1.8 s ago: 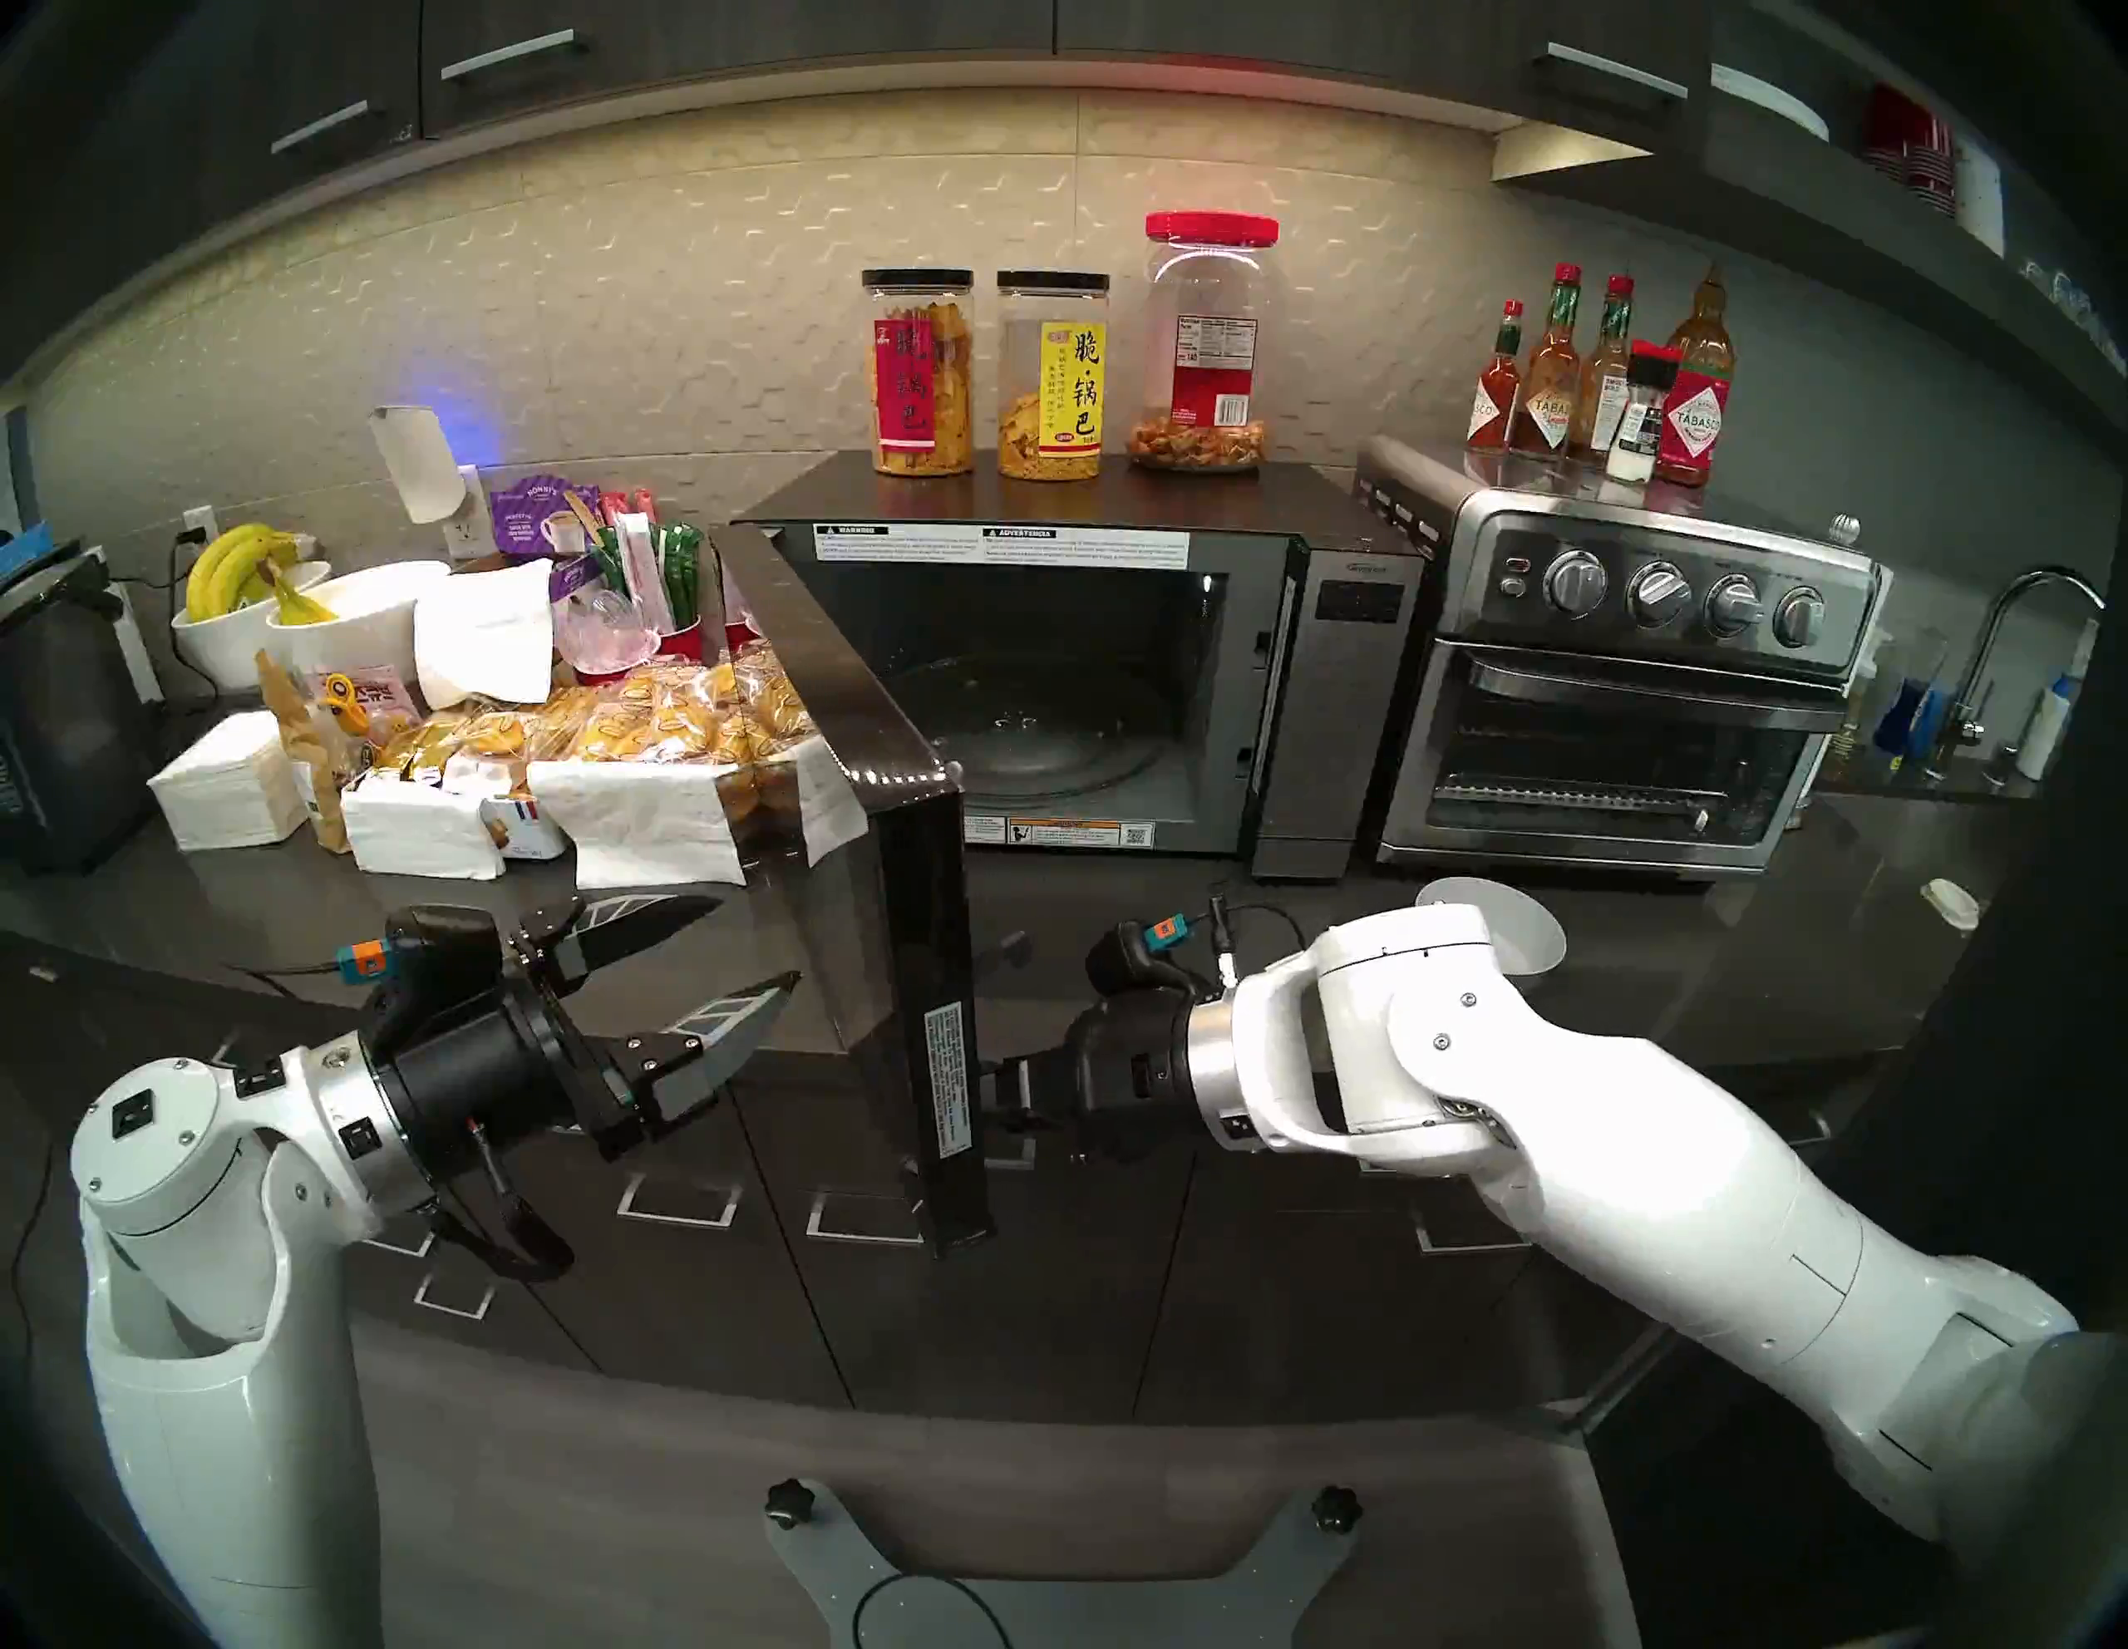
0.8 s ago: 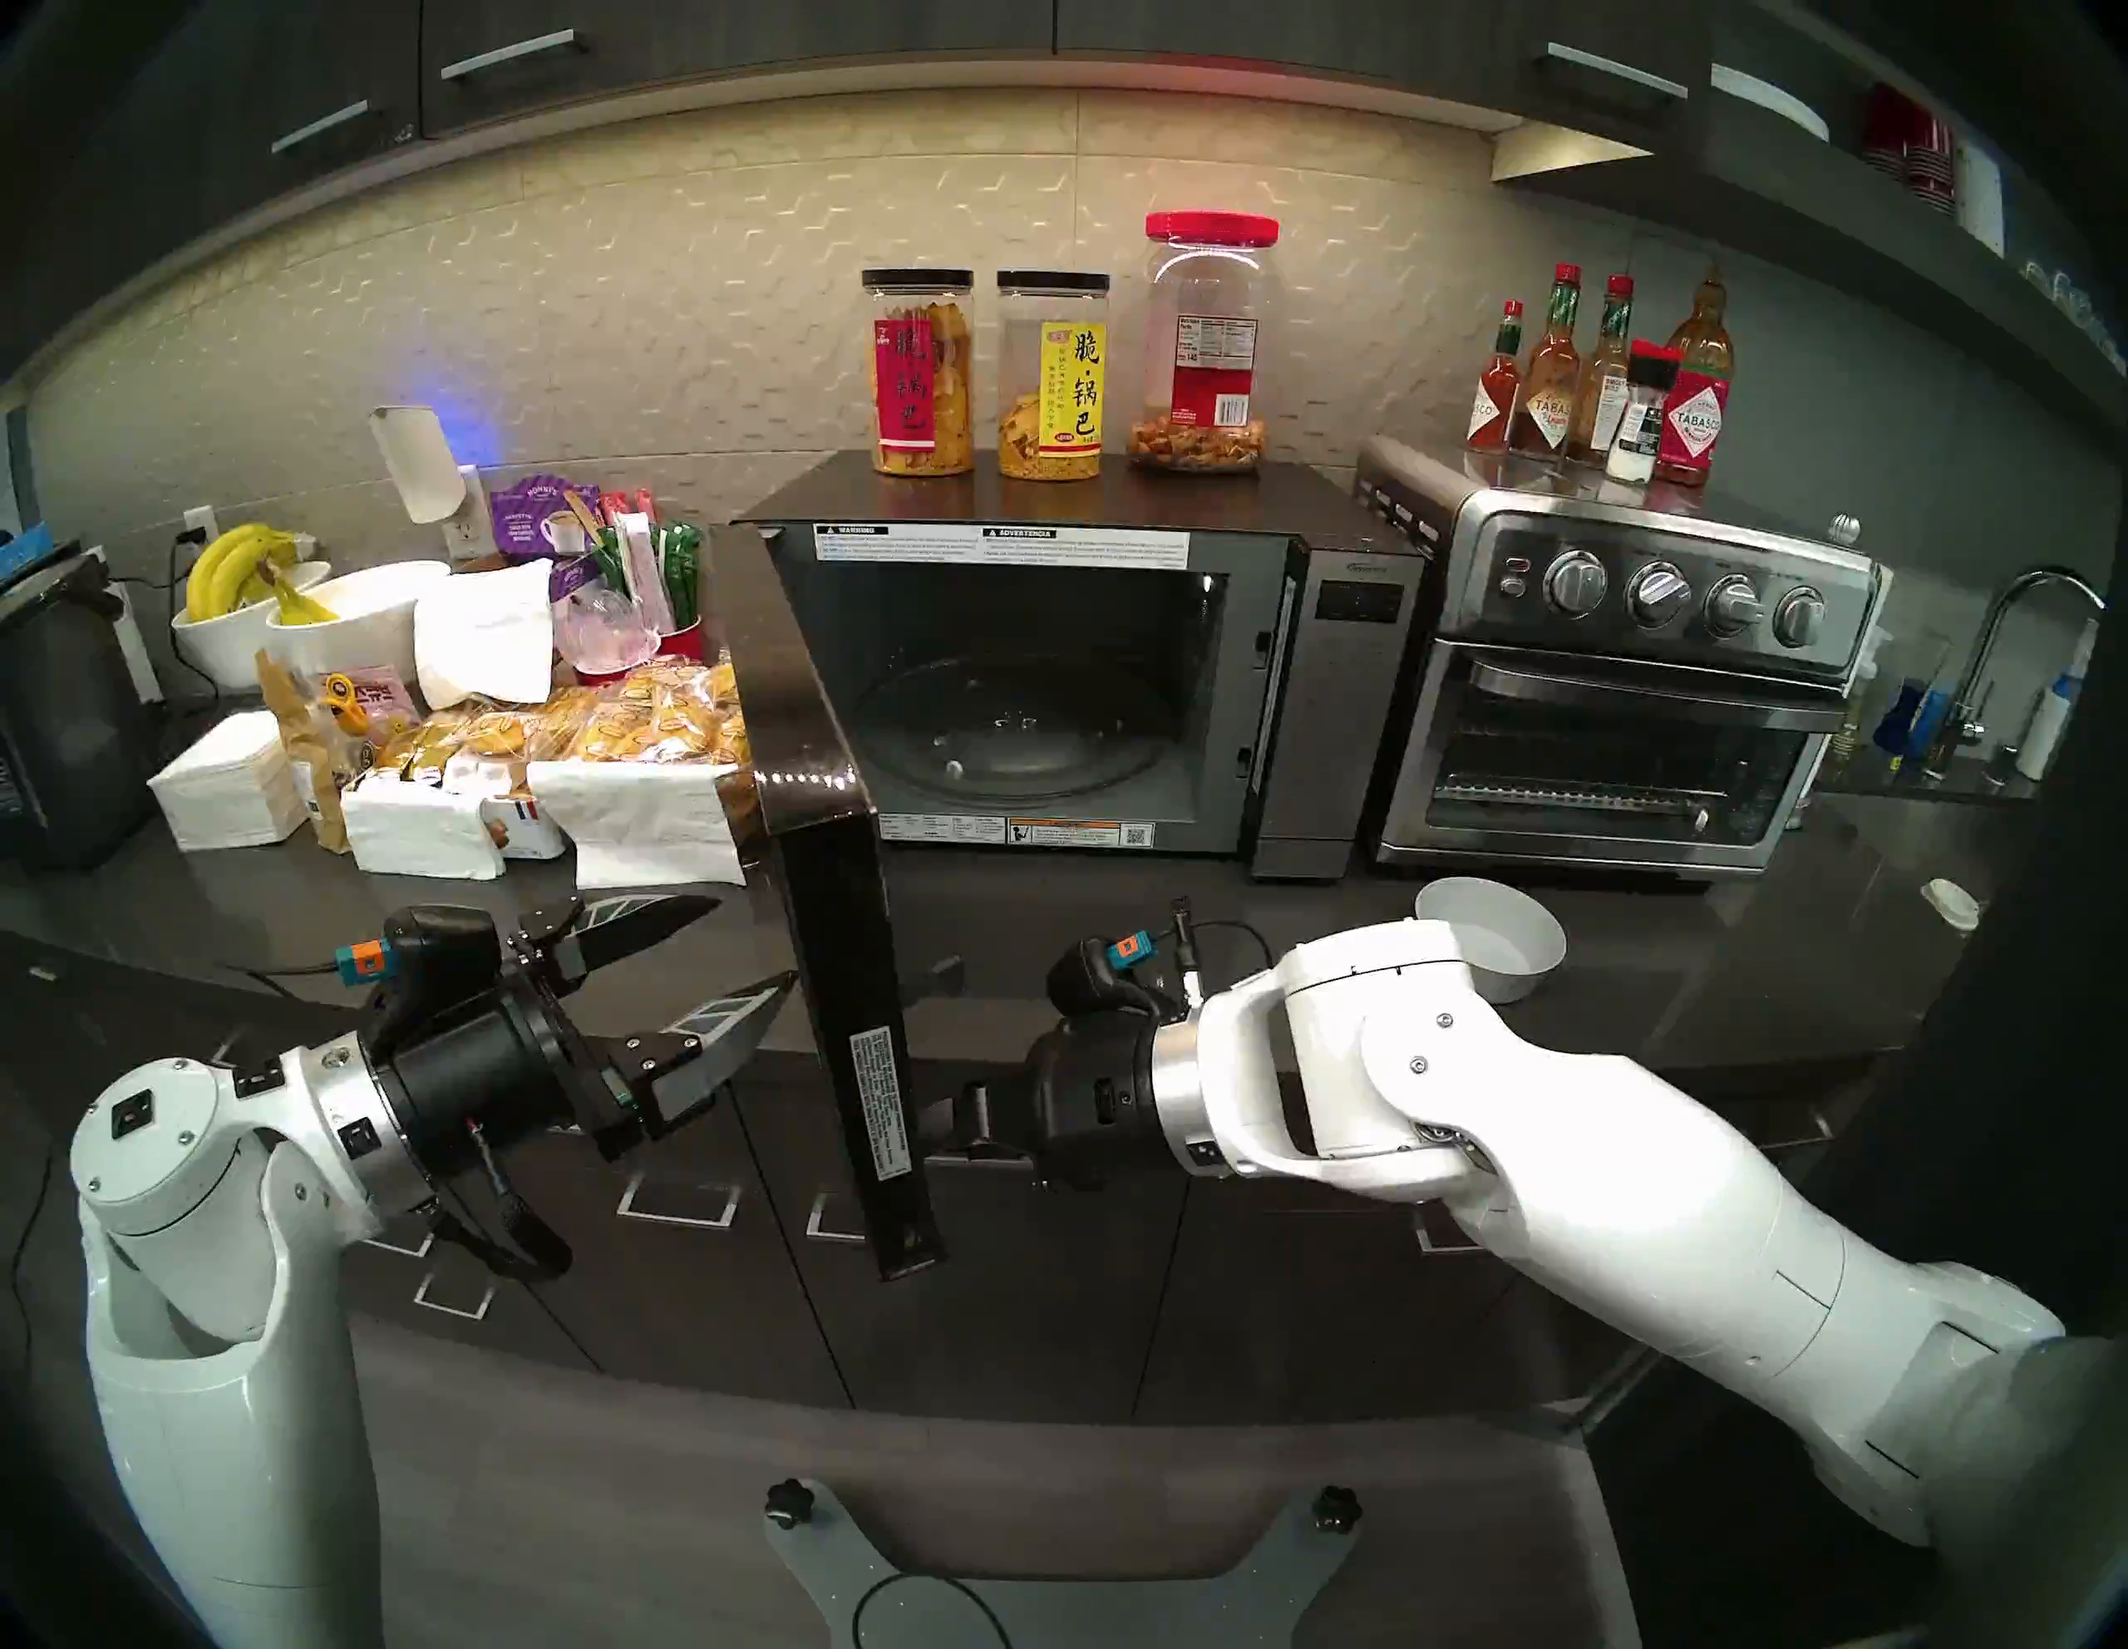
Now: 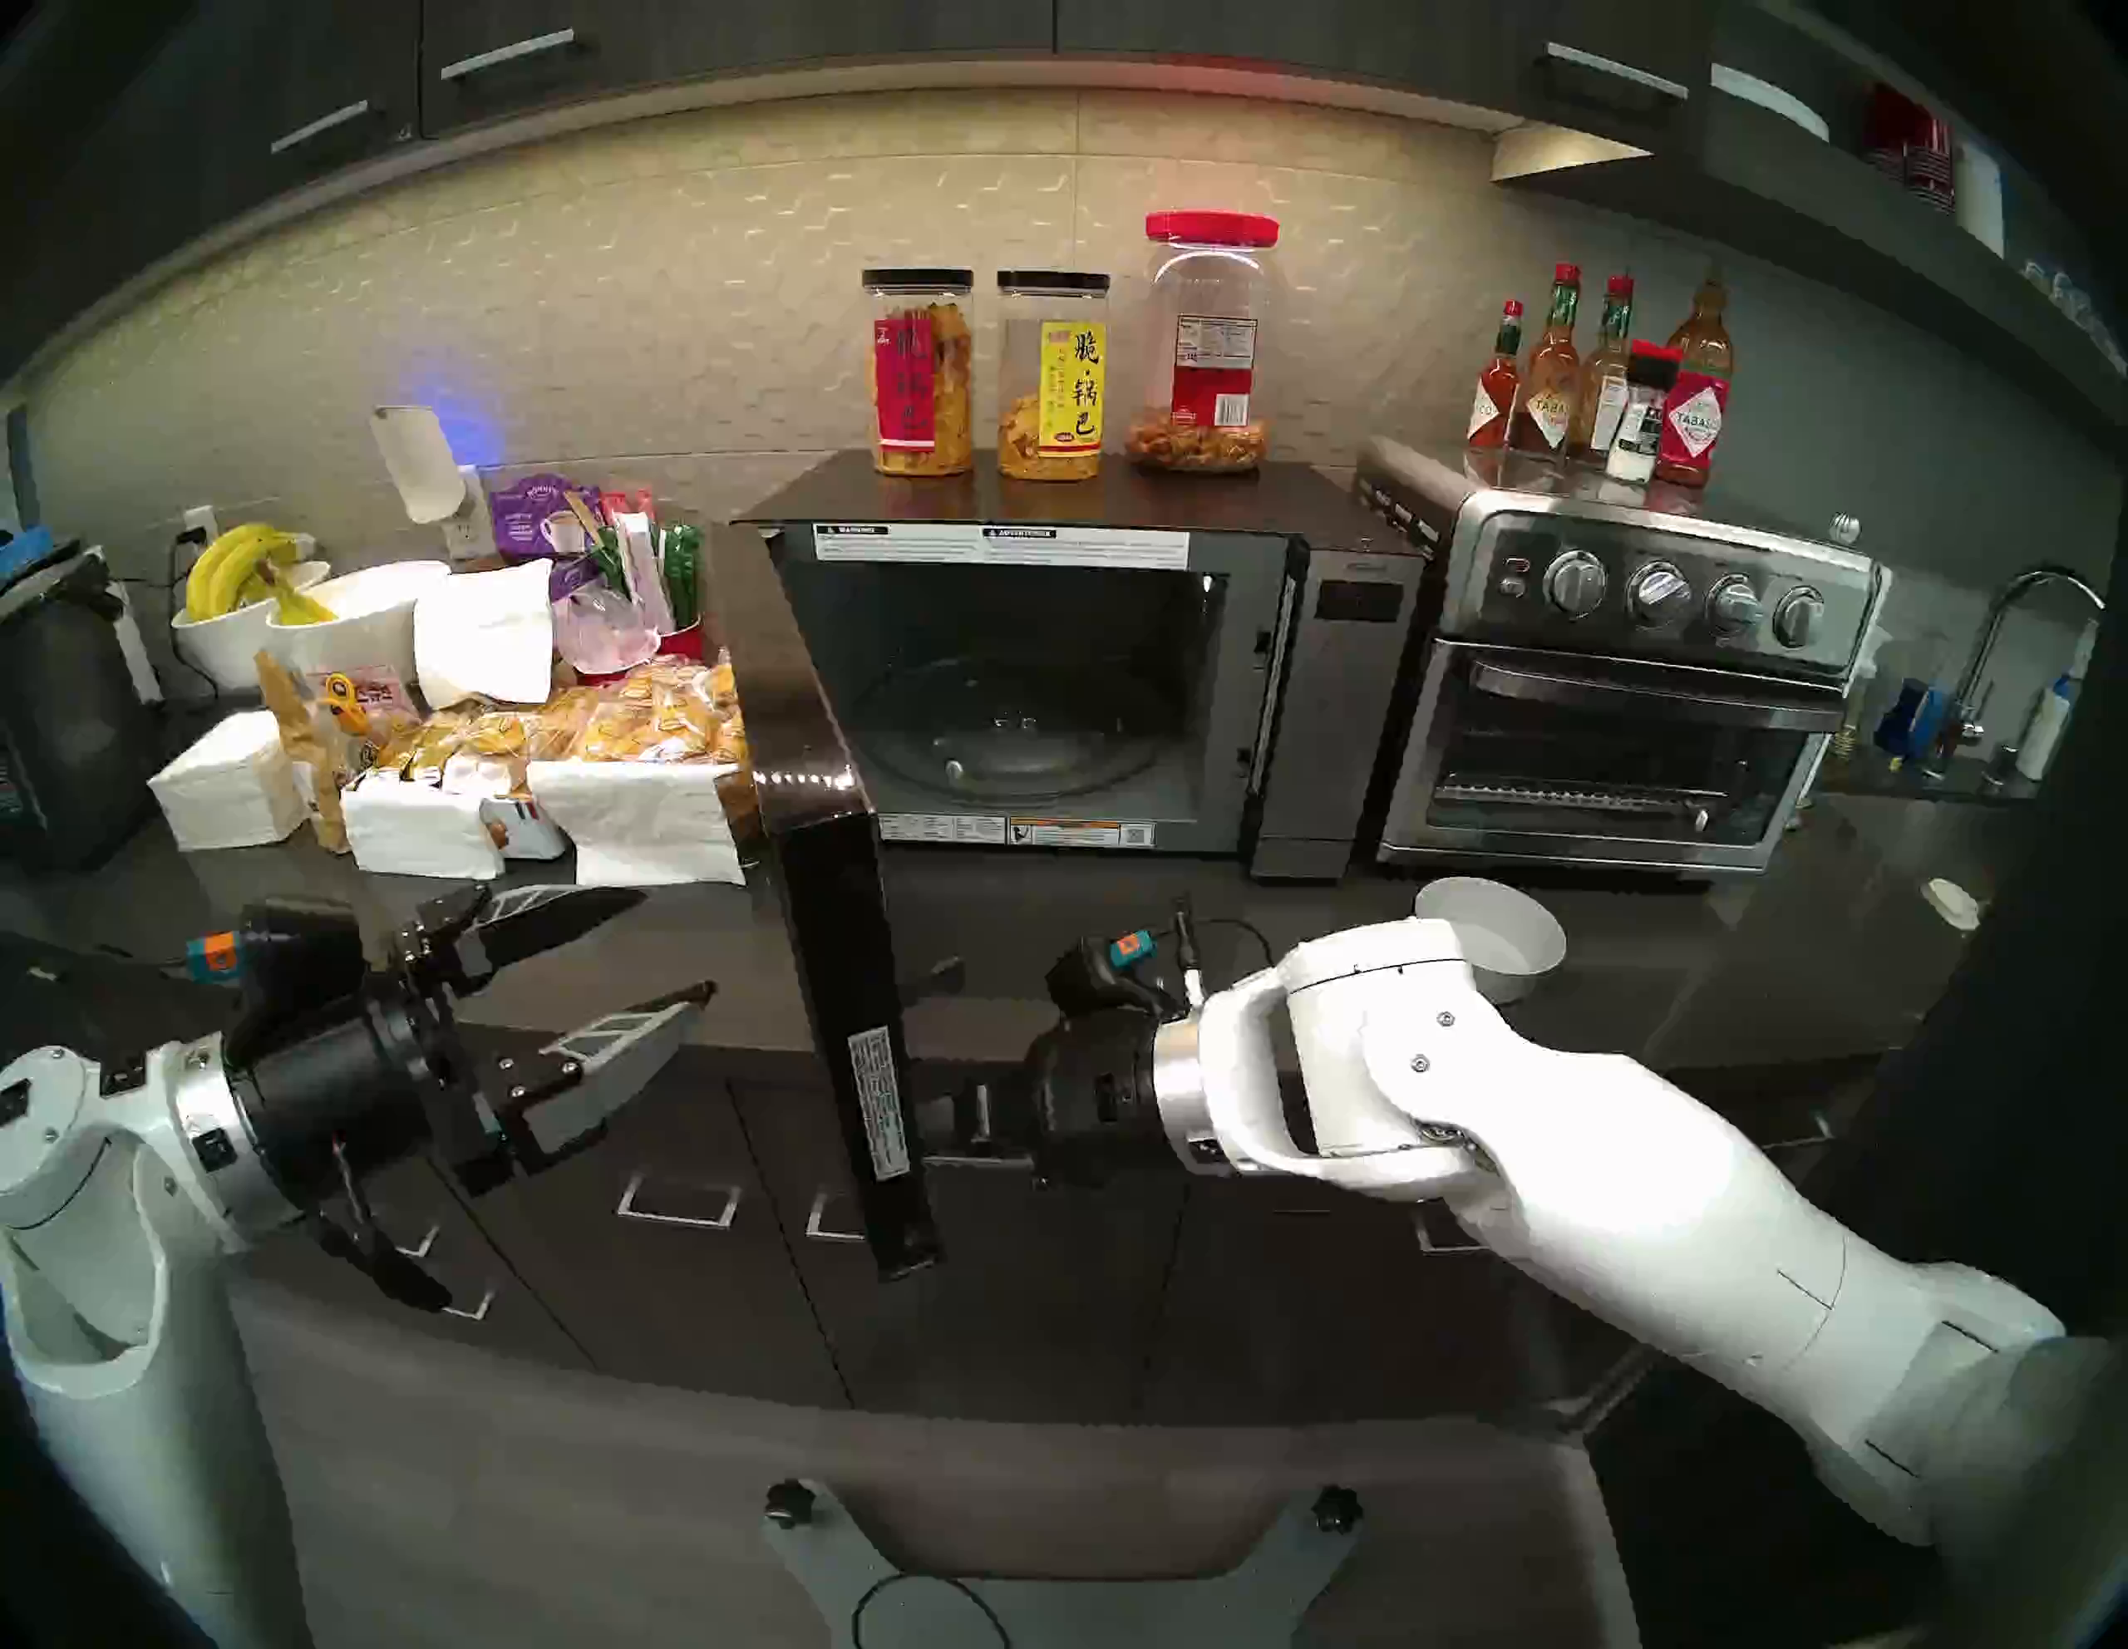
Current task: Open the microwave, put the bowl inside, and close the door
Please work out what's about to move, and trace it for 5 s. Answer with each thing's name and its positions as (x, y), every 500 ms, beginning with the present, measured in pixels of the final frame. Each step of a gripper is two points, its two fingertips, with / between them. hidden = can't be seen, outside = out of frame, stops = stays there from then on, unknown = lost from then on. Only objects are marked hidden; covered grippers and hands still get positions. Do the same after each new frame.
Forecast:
black microwave door: (798, 838) (795, 841) (775, 844) (725, 855) (675, 861) (635, 864) stops
robot's left gripper: (638, 900)/(707, 989) (557, 916)/(622, 1007) (485, 952)/(545, 1056) (480, 975)/(536, 1085) (483, 982)/(536, 1096) stops
robot's right gripper: (918, 1136)/(915, 1136) (916, 1135)/(913, 1135) (901, 1152)/(898, 1152) (837, 1229)/(833, 1230) (797, 1257)/(794, 1258) (804, 1240)/(800, 1242) (858, 1198)/(854, 1199) (970, 1097)/(967, 1098) (1095, 1009)/(1092, 1009) (1188, 978)/(1171, 980) (1247, 966)/(1225, 970)

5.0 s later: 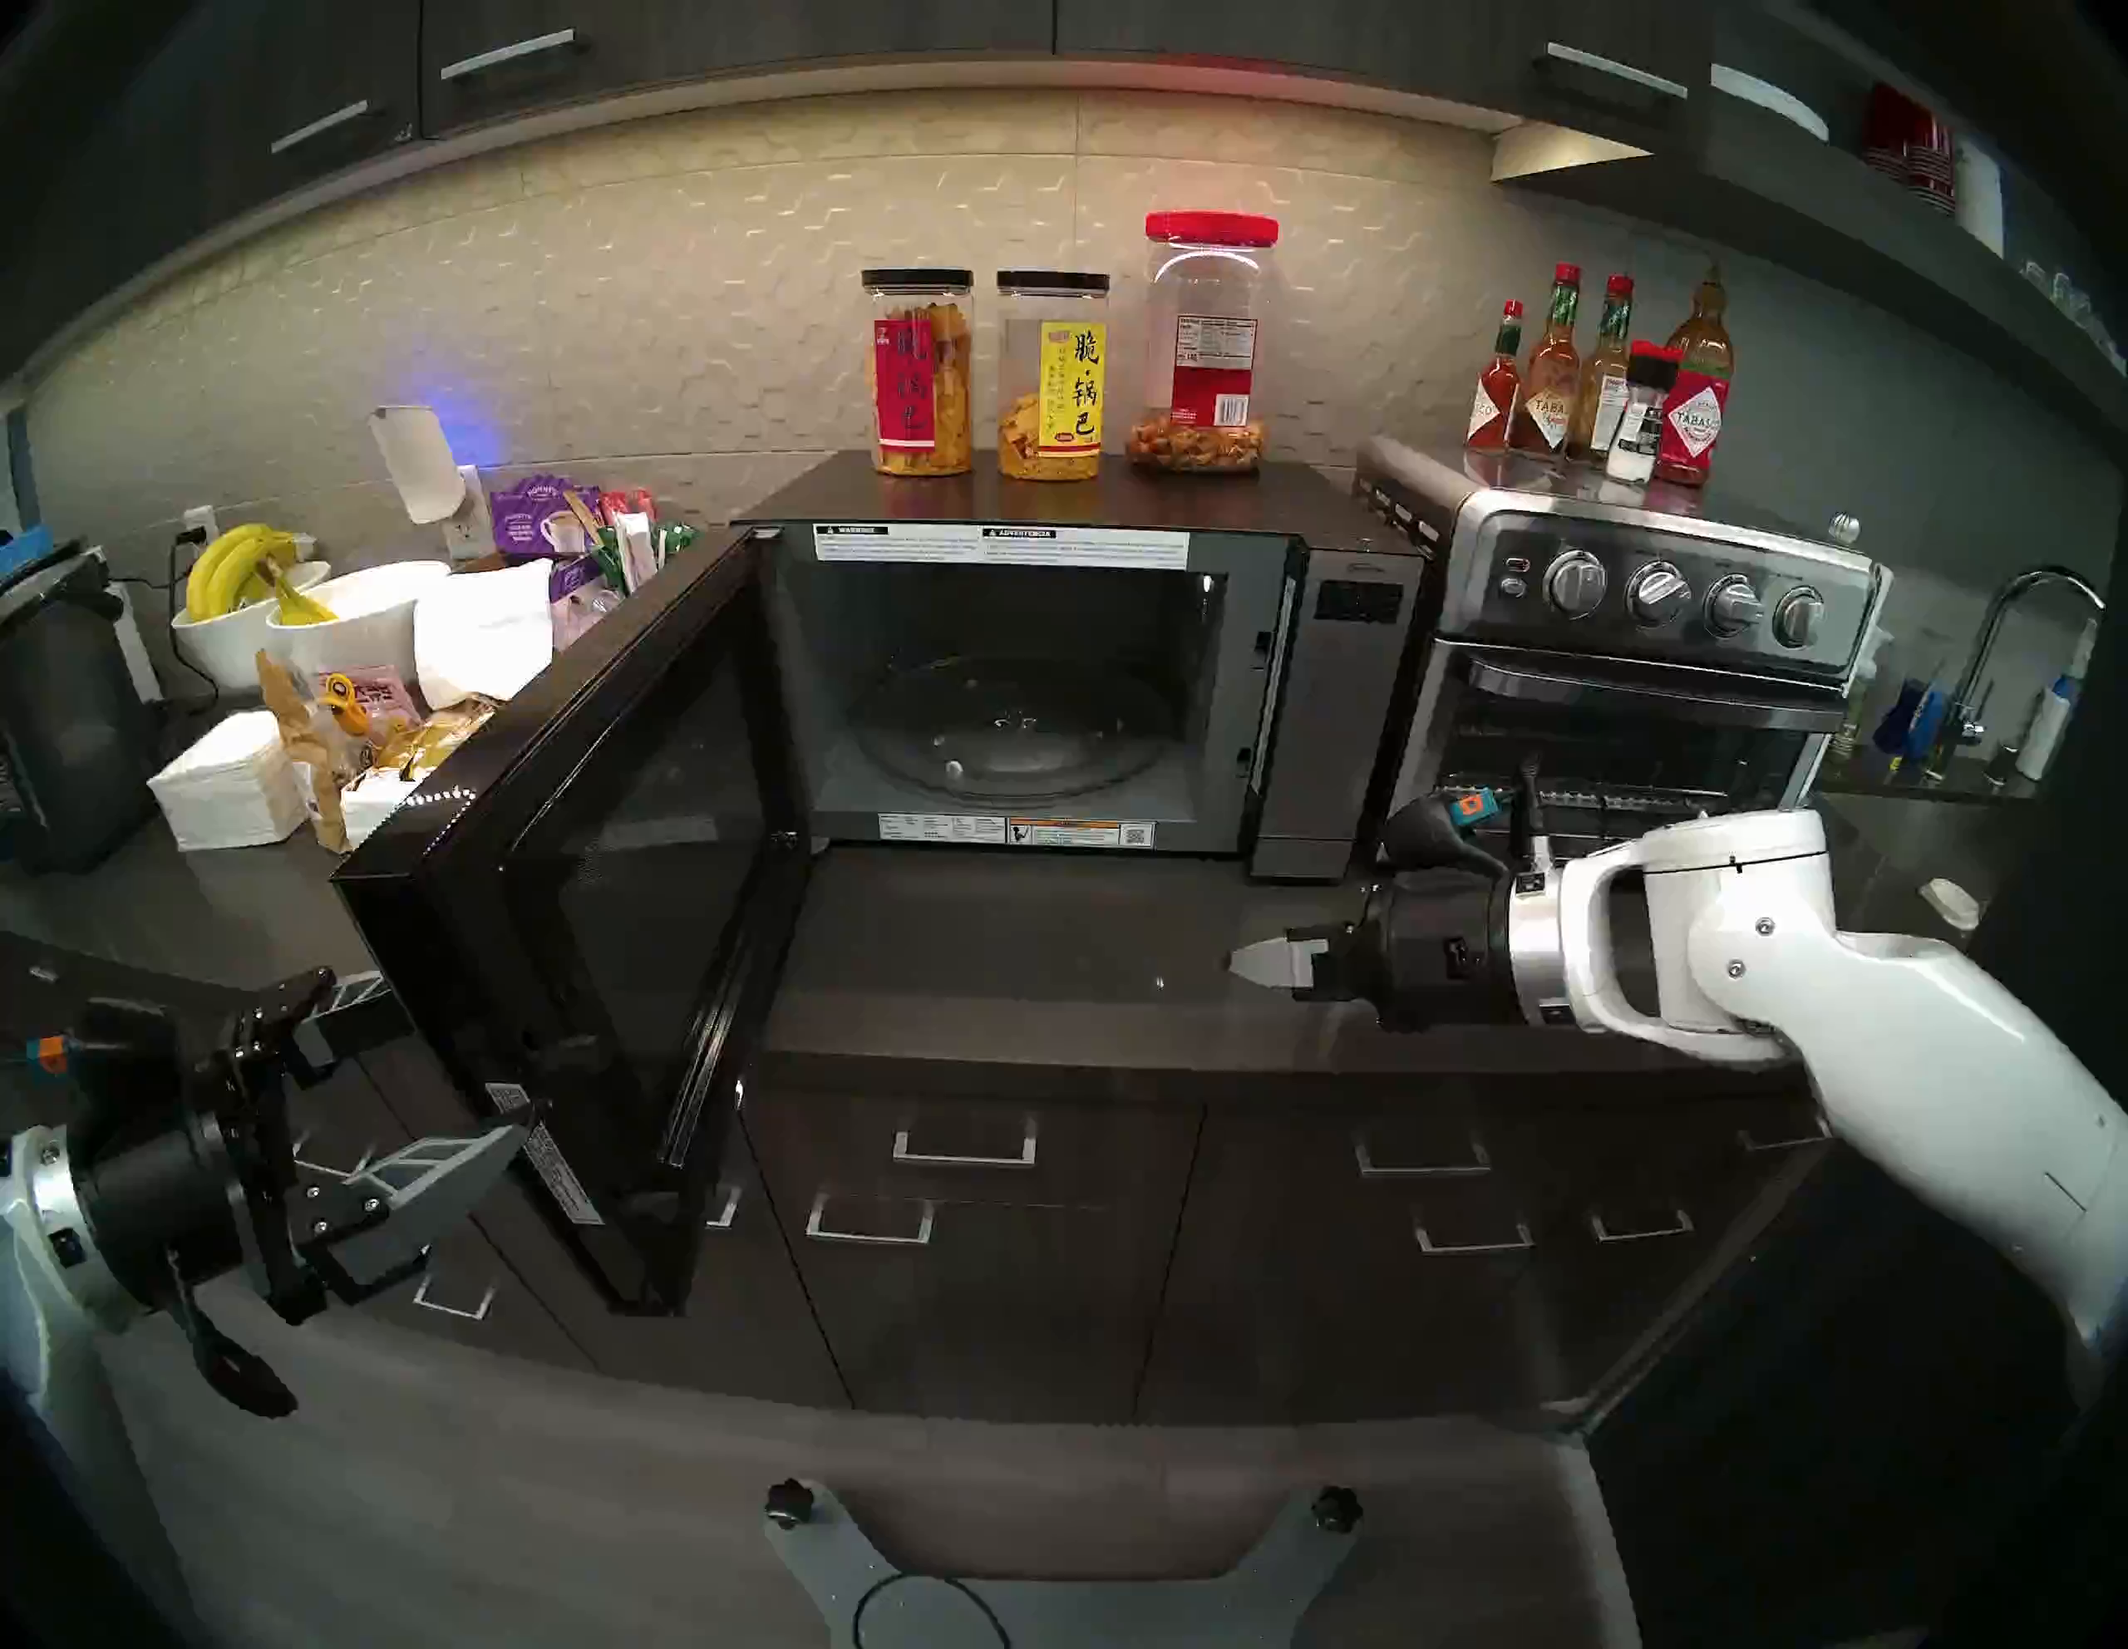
robot's right gripper: (1247, 966)/(1225, 970) (1315, 929)/(1294, 934) (1371, 904)/(1350, 908) (1450, 893)/(1410, 906) (1494, 888)/(1443, 916) (1503, 906)/(1448, 942) (1512, 918)/(1455, 951) (1495, 948)/(1438, 977) (1478, 937)/(1422, 964) stops

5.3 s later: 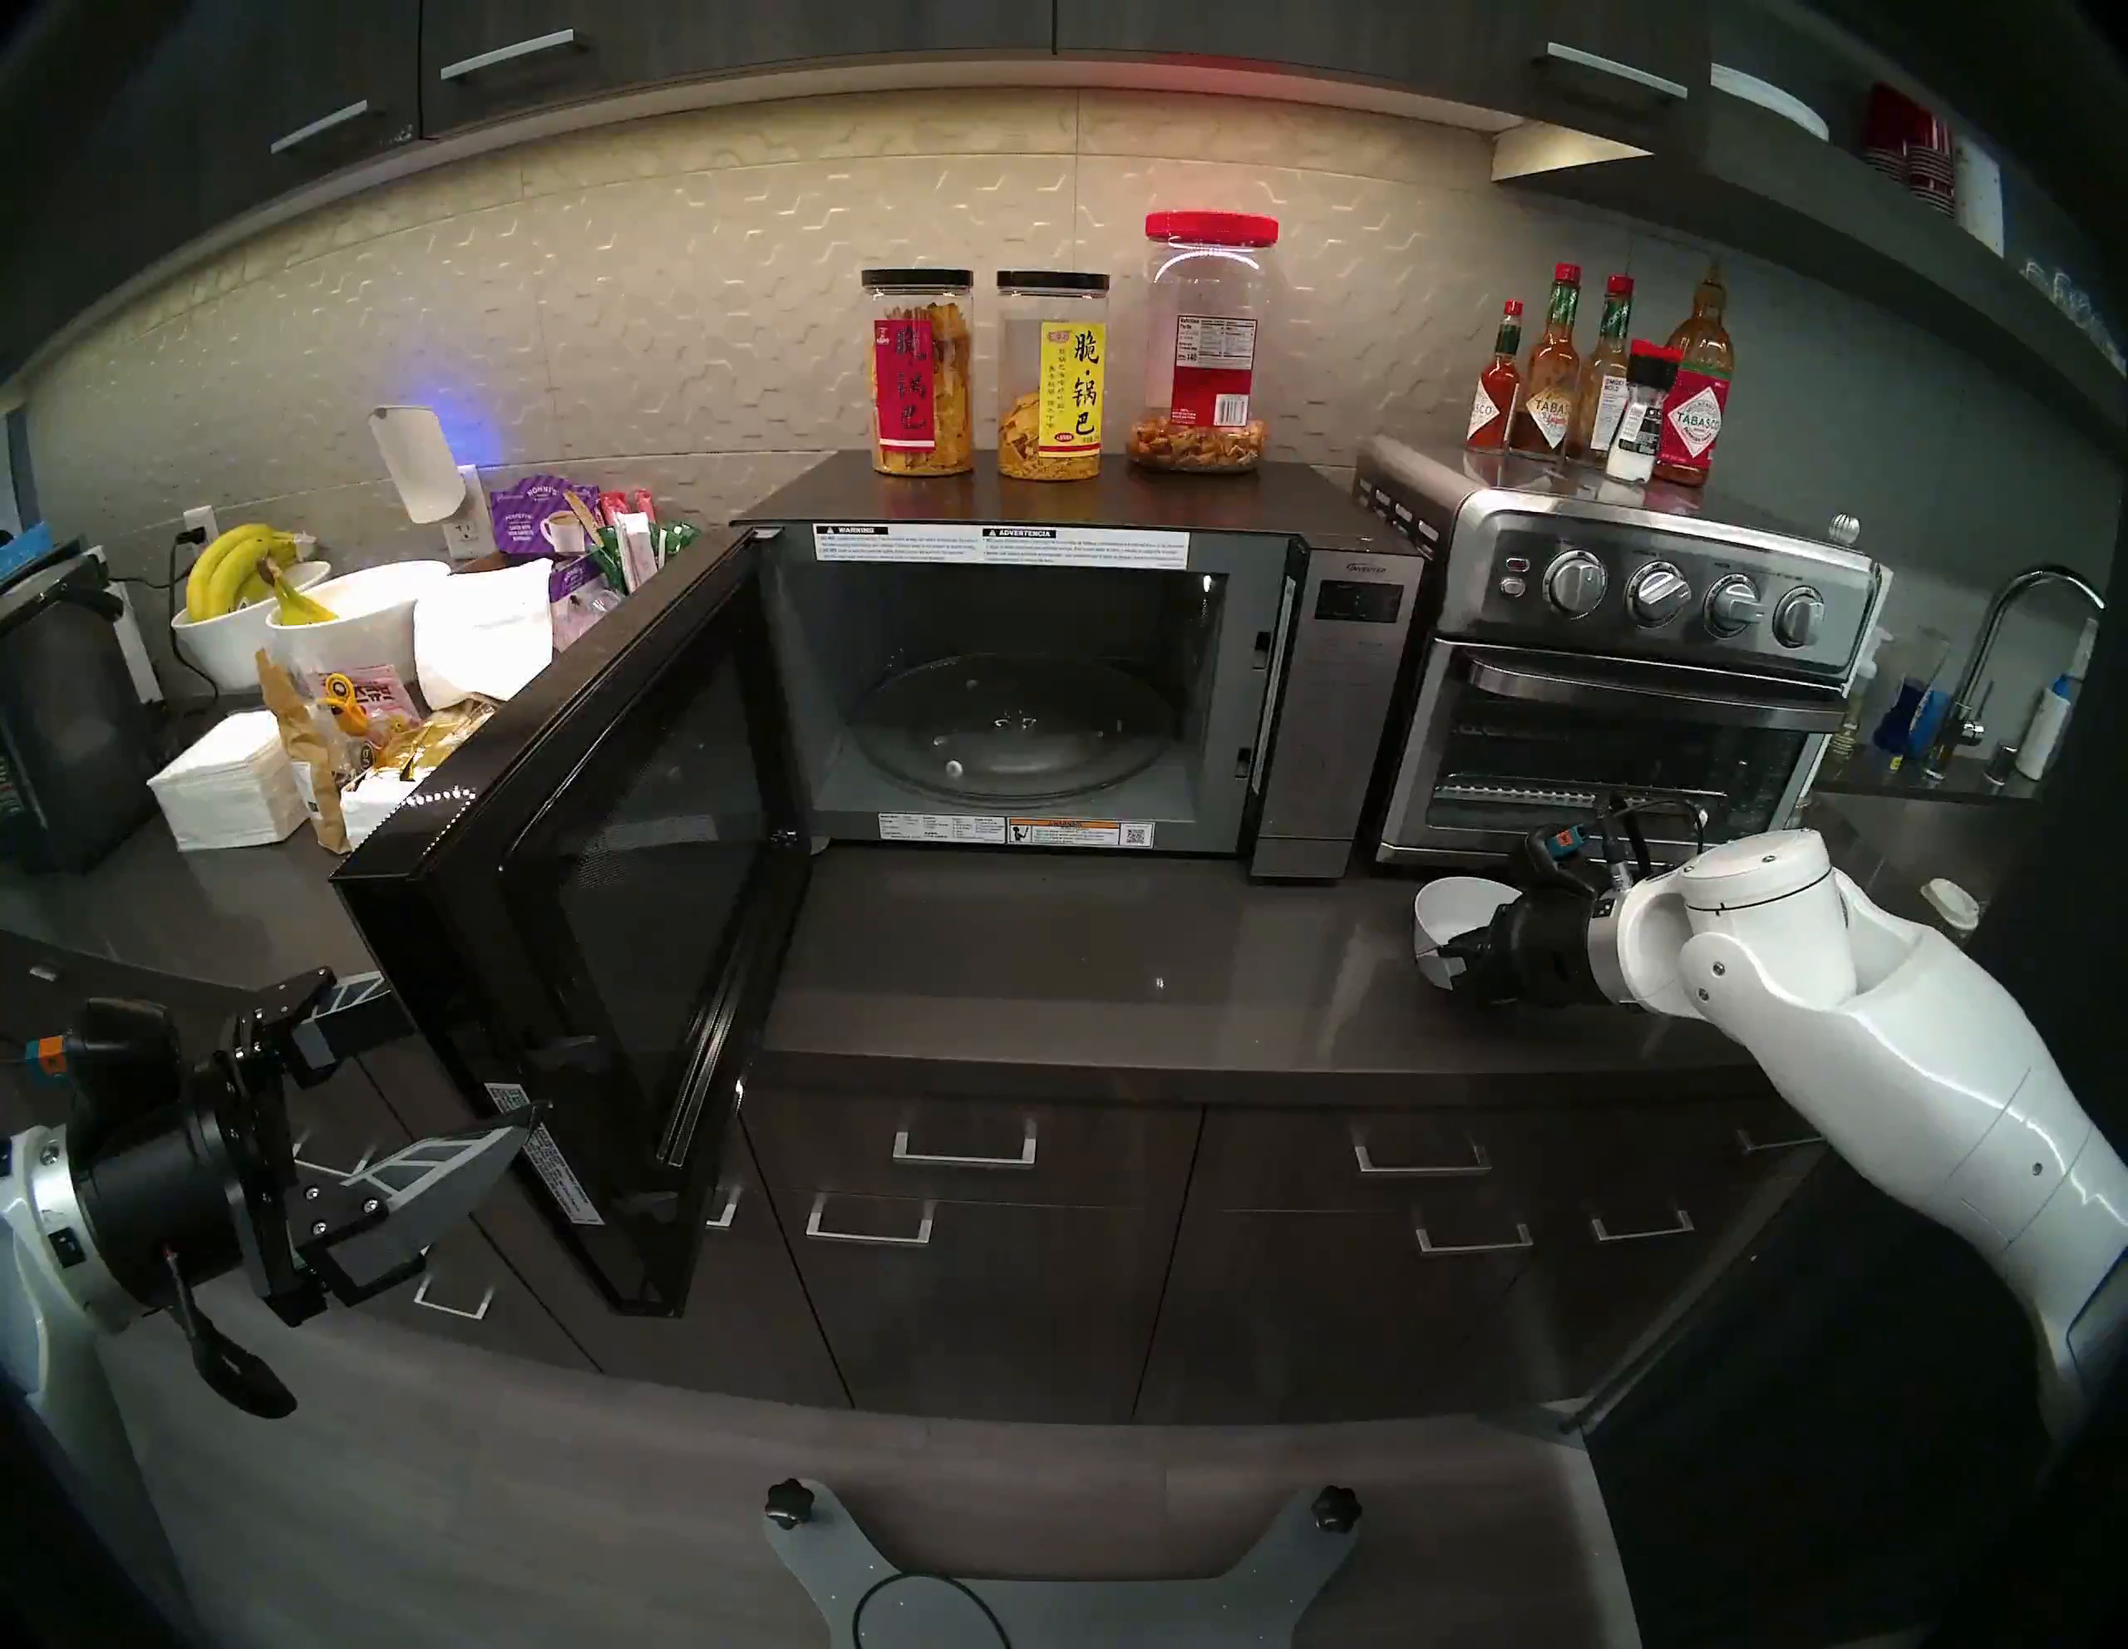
small white bowl: (1486, 937) (1489, 937) (1492, 937) (1496, 940) (1499, 941) (1500, 936) (1488, 934) (1464, 926) (1427, 907) (1386, 886) (1332, 876)
robot's right gripper: (1462, 944)/(1416, 967) (1456, 946)/(1418, 965) (1449, 953)/(1426, 965) (1440, 957)/(1437, 959) (1443, 959)/(1441, 961) (1445, 949)/(1442, 950) (1436, 954)/(1433, 956) (1419, 947)/(1417, 950) (1383, 942)/(1381, 944) (1337, 914)/(1335, 917) (1288, 916)/(1285, 919)

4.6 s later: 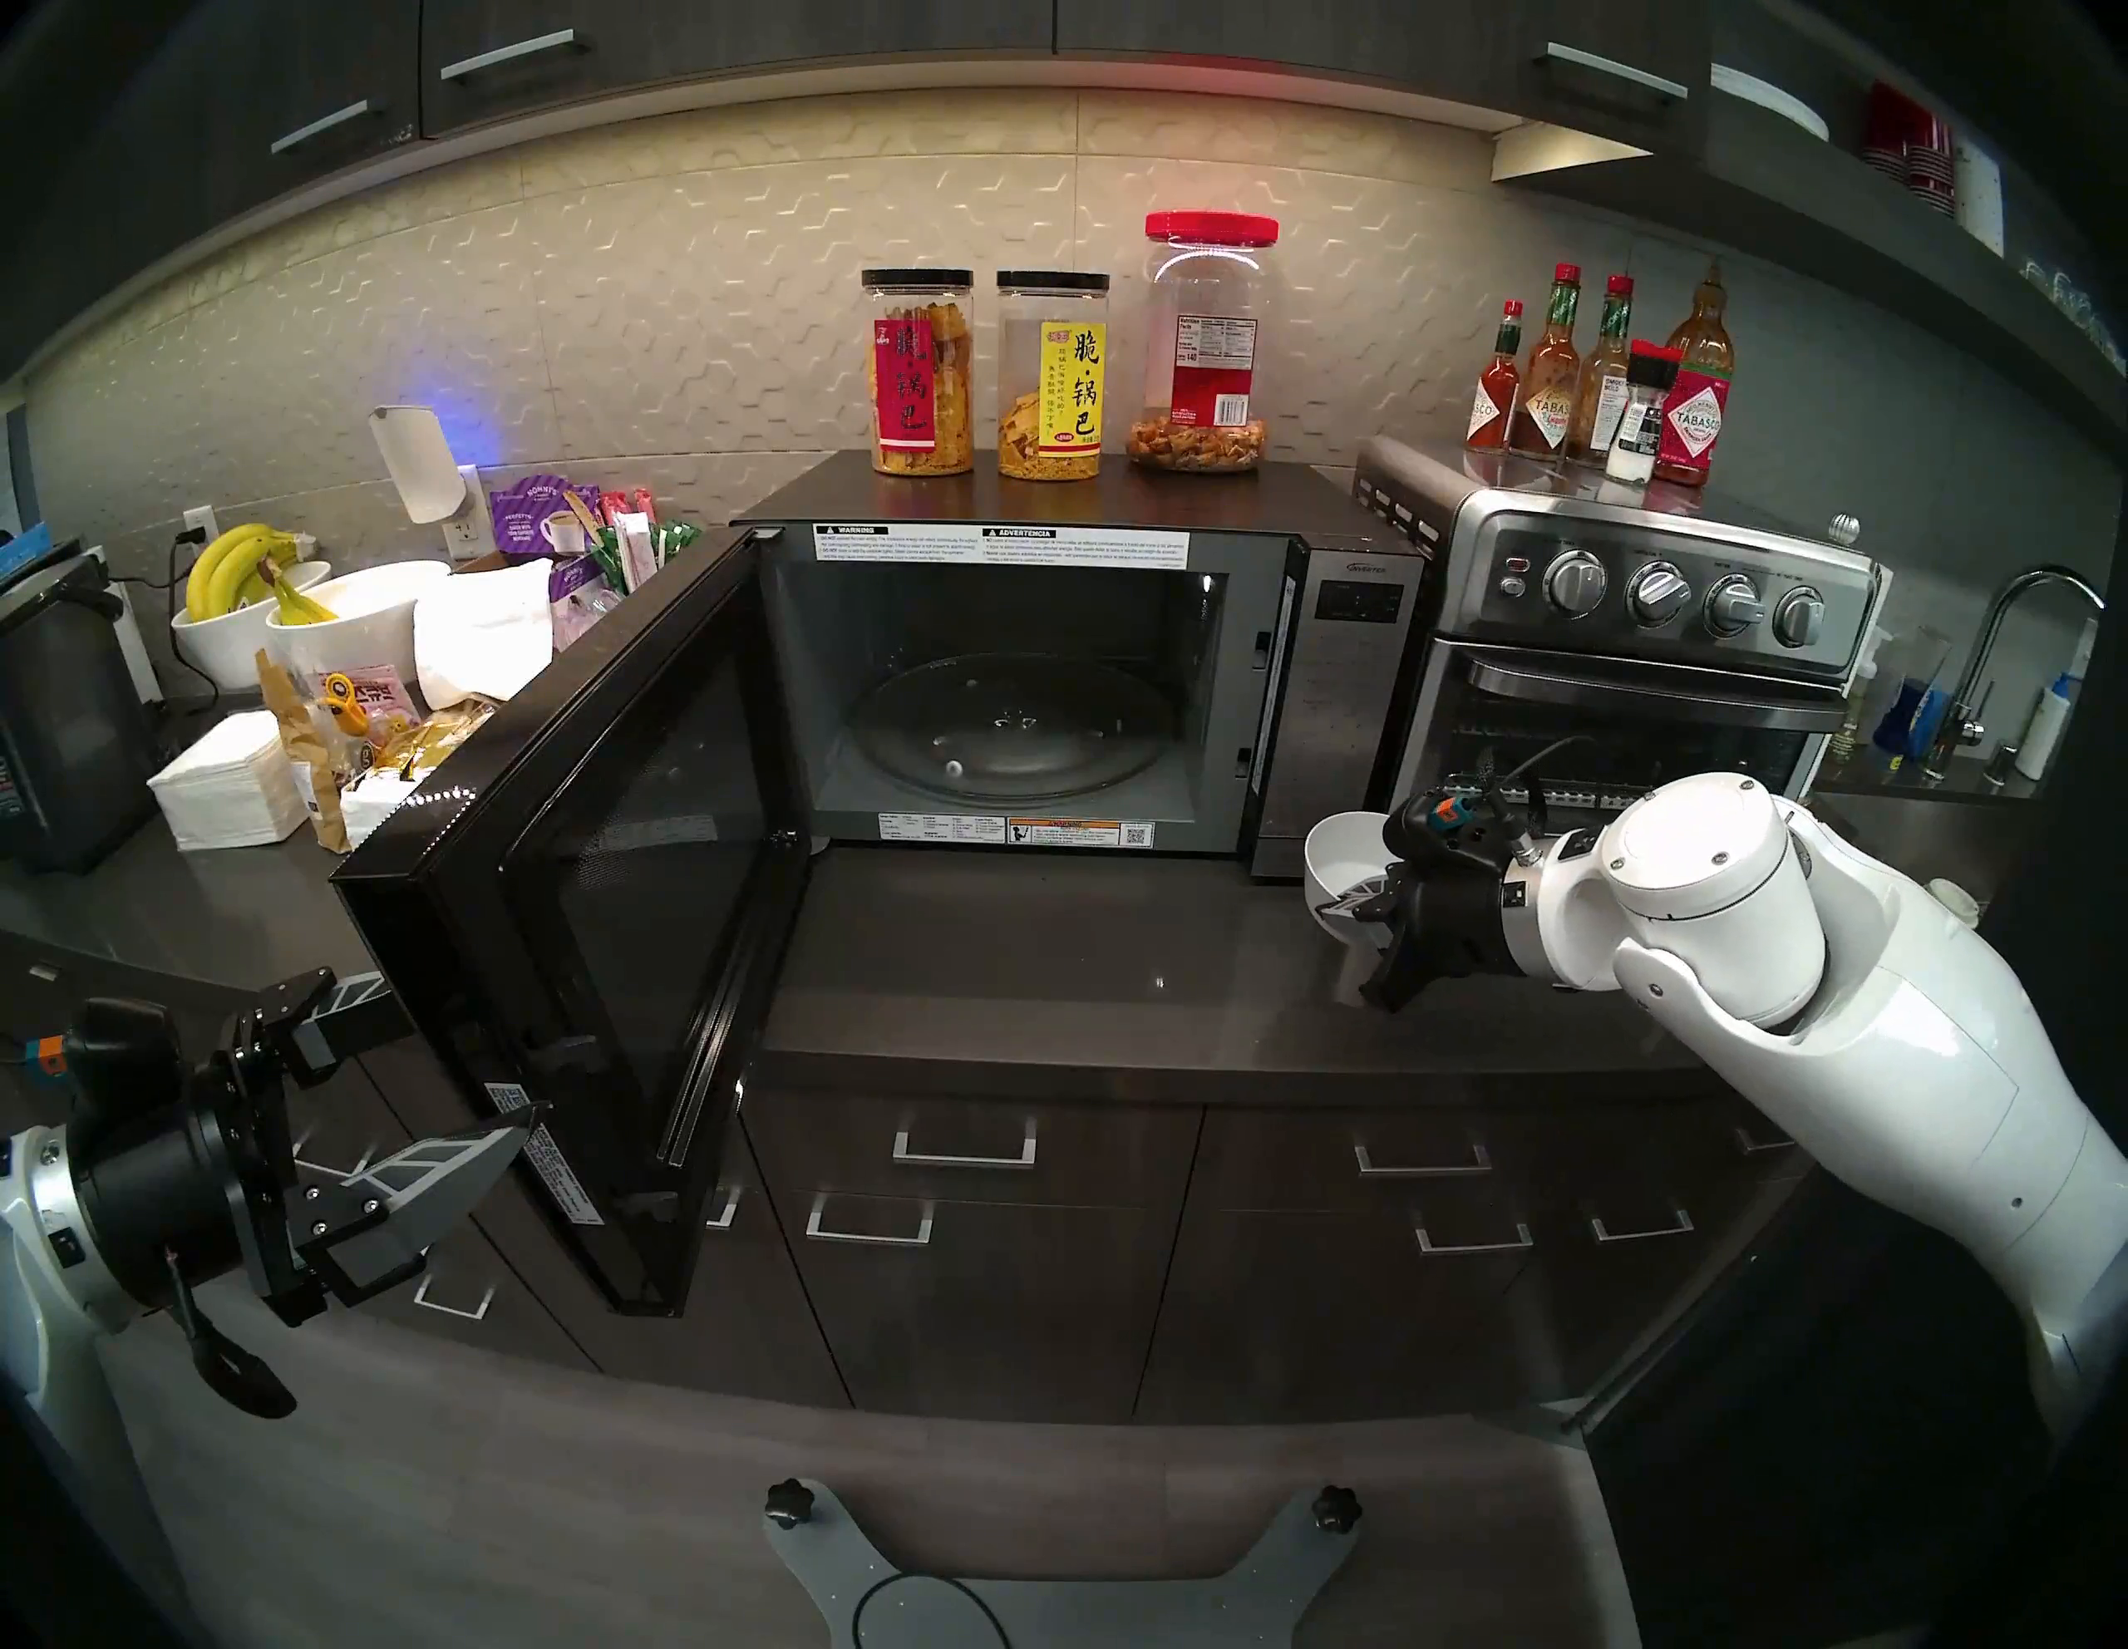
small white bowl: (1377, 881) (1320, 875) (1267, 868) (1214, 868) (1160, 851) (1116, 820) (1084, 785) (1066, 761) (1044, 758) stops
robot's right gripper: (1329, 912)/(1327, 914) (1277, 916)/(1275, 919) (1220, 905)/(1218, 908) (1166, 899)/(1164, 902) (1115, 881)/(1113, 884) (1071, 851)/(1069, 853) (1041, 811)/(1038, 814) (1020, 793)/(1018, 795) (997, 787)/(995, 789) (988, 777)/(986, 780) (989, 770)/(987, 772)

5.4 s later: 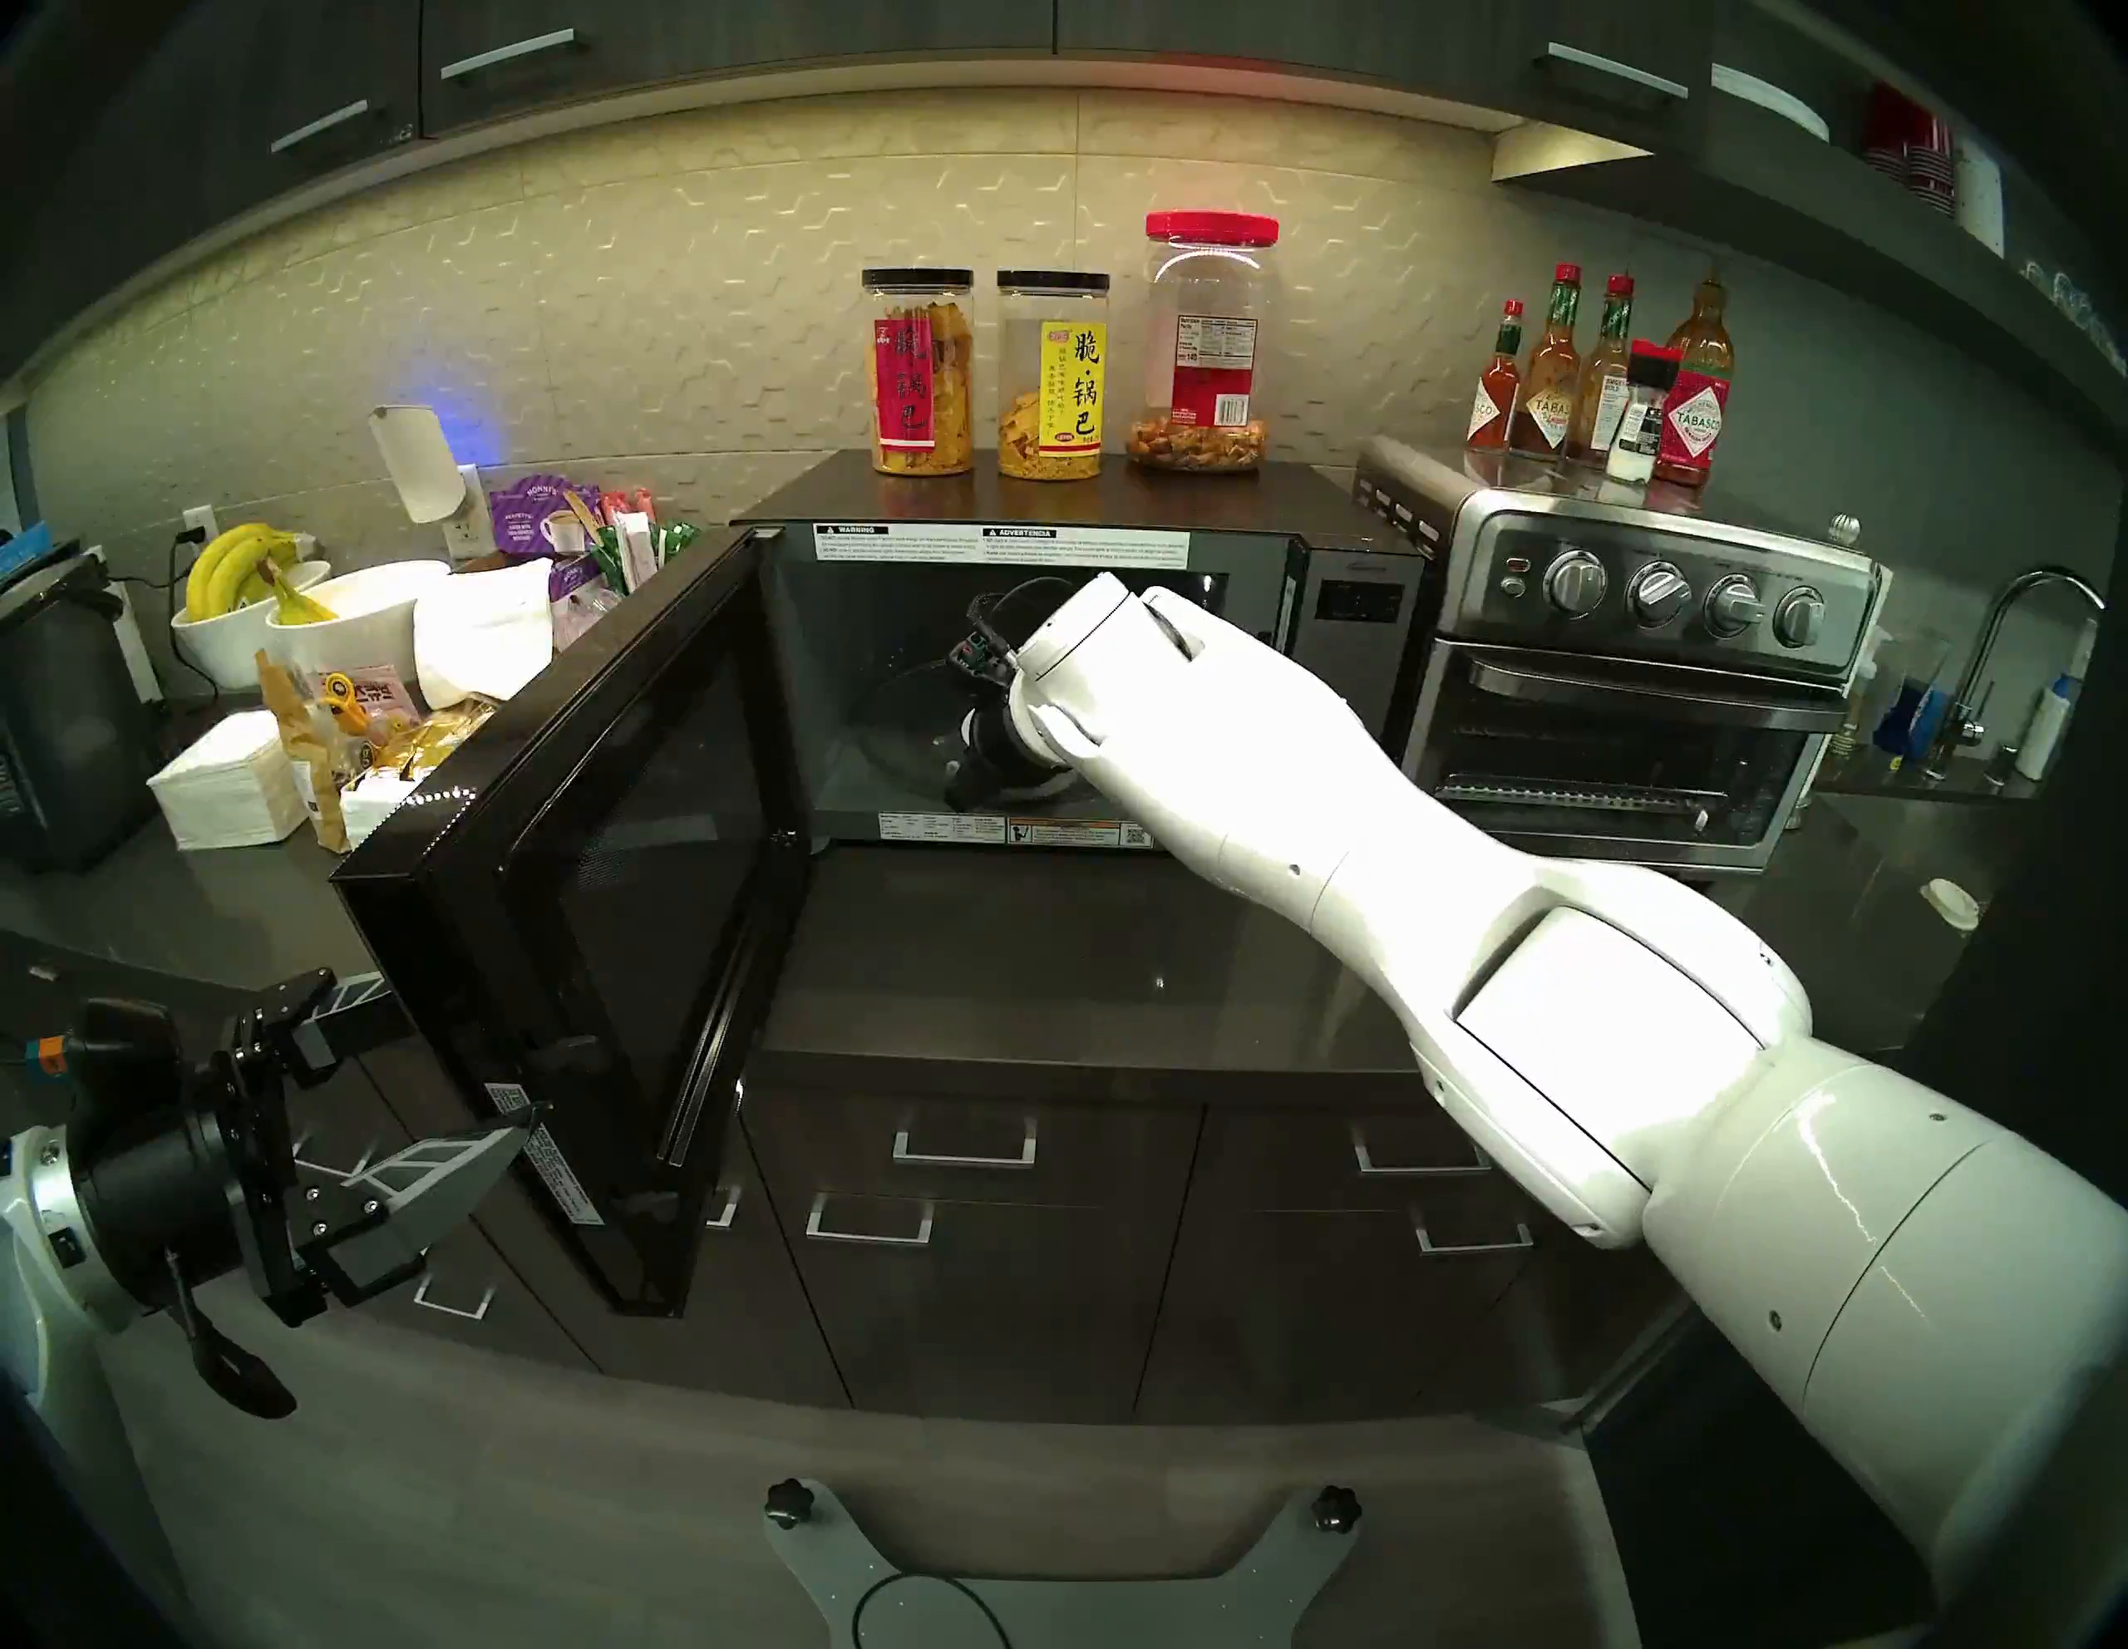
robot's right gripper: (979, 766)/(977, 768) (972, 762)/(970, 764) (981, 759)/(979, 761) (980, 757)/(978, 759) (981, 754)/(977, 758) (1001, 715)/(939, 768) (1006, 701)/(942, 753) (1027, 734)/(966, 785) (1061, 723)/(1000, 770) (1119, 770)/(1063, 815) (1169, 803)/(1118, 850)

